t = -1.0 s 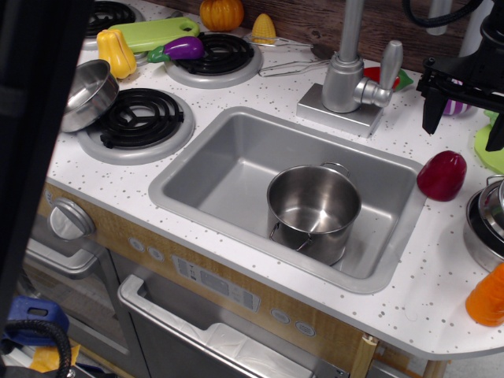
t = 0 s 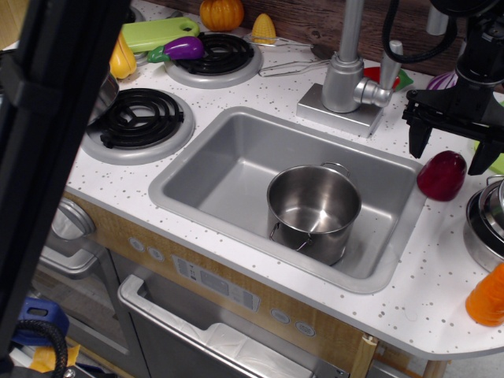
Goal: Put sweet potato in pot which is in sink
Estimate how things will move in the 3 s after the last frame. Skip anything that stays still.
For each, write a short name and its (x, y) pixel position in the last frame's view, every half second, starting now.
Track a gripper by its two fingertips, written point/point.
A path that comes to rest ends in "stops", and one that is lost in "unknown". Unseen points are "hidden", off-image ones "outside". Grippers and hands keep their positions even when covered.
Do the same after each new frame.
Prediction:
dark red sweet potato: (442, 176) (439, 174) (436, 172) (419, 156) (380, 143) (322, 163) (302, 218)
black robot gripper: (415, 157)/(473, 174) (408, 166)/(465, 183) (408, 170)/(459, 185) (394, 157)/(443, 172) (355, 142)/(403, 160) (302, 144)/(348, 164) (288, 147)/(339, 169)

